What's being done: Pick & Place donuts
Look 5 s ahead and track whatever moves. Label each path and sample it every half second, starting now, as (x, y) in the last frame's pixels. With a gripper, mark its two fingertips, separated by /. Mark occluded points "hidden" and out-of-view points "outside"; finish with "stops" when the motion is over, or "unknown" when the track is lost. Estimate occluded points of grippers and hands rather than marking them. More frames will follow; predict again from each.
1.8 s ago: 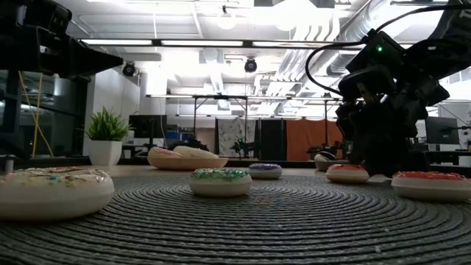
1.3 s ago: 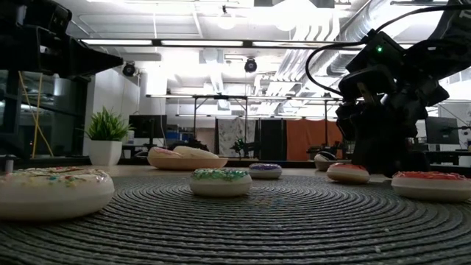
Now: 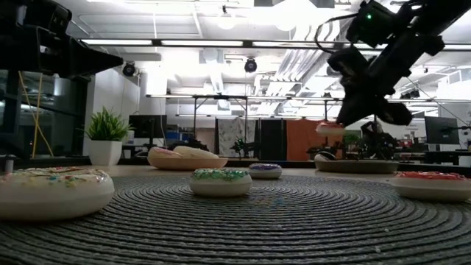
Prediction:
red frosted donut: (330, 130) (332, 141) (334, 153) (335, 163) stops
robot's right gripper: (338, 124)/(340, 126) (364, 127)/(367, 128) (354, 143)/(356, 144) (341, 160)/(343, 161) (337, 158)/(344, 162) (333, 137)/(345, 144) (326, 116)/(332, 127) (319, 134)/(326, 148) (280, 148)/(290, 160) (276, 156)/(288, 169) (274, 157)/(286, 169)

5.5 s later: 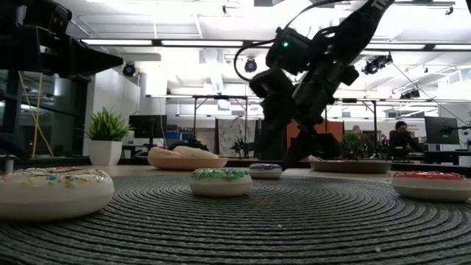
purple frosted donut: (265, 172) (265, 170) (264, 169) (264, 169) (271, 142) (312, 128) (333, 131) (329, 148) (329, 153) (328, 158) hidden
robot's right gripper: (259, 152)/(277, 170) (262, 160)/(280, 176) (270, 166)/(280, 174) (268, 165)/(273, 169) (272, 138)/(275, 142) (322, 122)/(326, 123) (340, 125)/(345, 125) (332, 148)/(336, 149) (334, 148)/(339, 149) (327, 152)/(337, 155) (328, 143)/(339, 146)

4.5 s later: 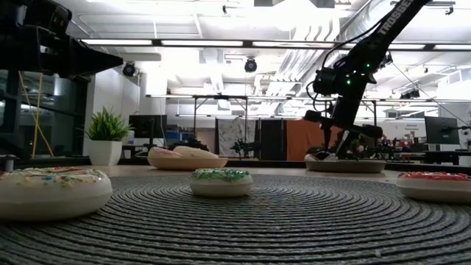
green frosted donut: (222, 183) (222, 183) (222, 183) (222, 183) (222, 183) (222, 183) (222, 183) (221, 183) (218, 183) (211, 183) (211, 183)
white donut with rainbow sprinkles: (43, 194) (43, 194) (43, 194) (43, 194) (43, 194) (43, 194) (43, 194) (43, 194) (37, 193) (28, 193) (28, 193)
robot's right gripper: (327, 152)/(337, 155) (328, 143)/(339, 146) (314, 112)/(320, 119) (378, 103)/(373, 114) (433, 86)/(419, 103) (434, 118)/(420, 131) (430, 141)/(416, 154) (427, 160)/(413, 170) (420, 176)/(409, 184) (420, 168)/(409, 180) (422, 164)/(413, 177)

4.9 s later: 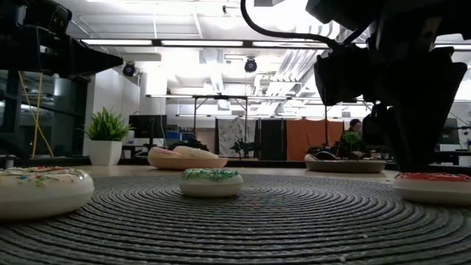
red frosted donut: (436, 188) (435, 188) (432, 187) (411, 170) (330, 132) (283, 122) (290, 130) (327, 136) (353, 145) (368, 162) (368, 164)
robot's right gripper: (421, 164)/(412, 177) (428, 167)/(421, 180) (421, 183)/(418, 193) (405, 179)/(404, 184) (317, 114)/(318, 119) (273, 121)/(276, 124) (289, 132)/(292, 133) (337, 135)/(340, 136) (352, 139)/(358, 139) (343, 146)/(355, 147) (292, 121)/(300, 126)

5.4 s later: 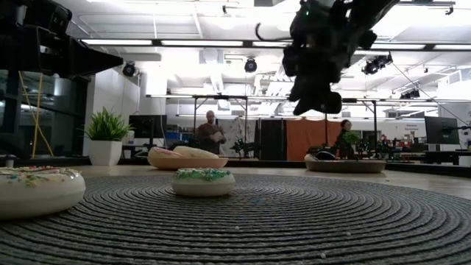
green frosted donut: (204, 183) (204, 183) (204, 183) (204, 183) (204, 183) (204, 183) (204, 183) (204, 183) (207, 181) (218, 178) (227, 177)
white donut with rainbow sprinkles: (20, 193) (20, 193) (20, 193) (20, 193) (20, 193) (20, 193) (20, 193) (20, 193) (22, 193) (34, 192) (80, 187)
round gray woven placemat: (228, 217) (228, 217) (228, 217) (228, 217) (228, 217) (228, 217) (228, 217) (228, 217) (231, 217) (240, 216) (258, 212)
robot's right gripper: (291, 101)/(294, 113) (313, 117)/(317, 132) (254, 146)/(266, 163) (224, 151)/(239, 170) (224, 156)/(241, 175) (216, 155)/(233, 174) (208, 165)/(225, 183) (211, 169)/(229, 187) (215, 173)/(228, 186) (231, 186)/(233, 188) (237, 179)/(240, 181)

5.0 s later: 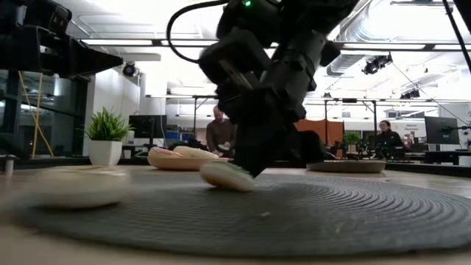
green frosted donut: (227, 177) (251, 141) (286, 120) (329, 129) (349, 147) (352, 162) hidden hidden hidden hidden hidden
white donut with rainbow sprinkles: (80, 187) (133, 183) (164, 180) stops
round gray woven placemat: (258, 212) (286, 202) (303, 197) stops
robot's right gripper: (237, 179)/(240, 181) (262, 146)/(264, 148) (289, 109)/(291, 110) (344, 129)/(346, 130) (359, 144)/(361, 145) (352, 162)/(356, 163) (344, 164)/(354, 166) (336, 142)/(347, 146) (306, 82)/(314, 87) (301, 50)/(306, 64) (248, 81)/(264, 107)

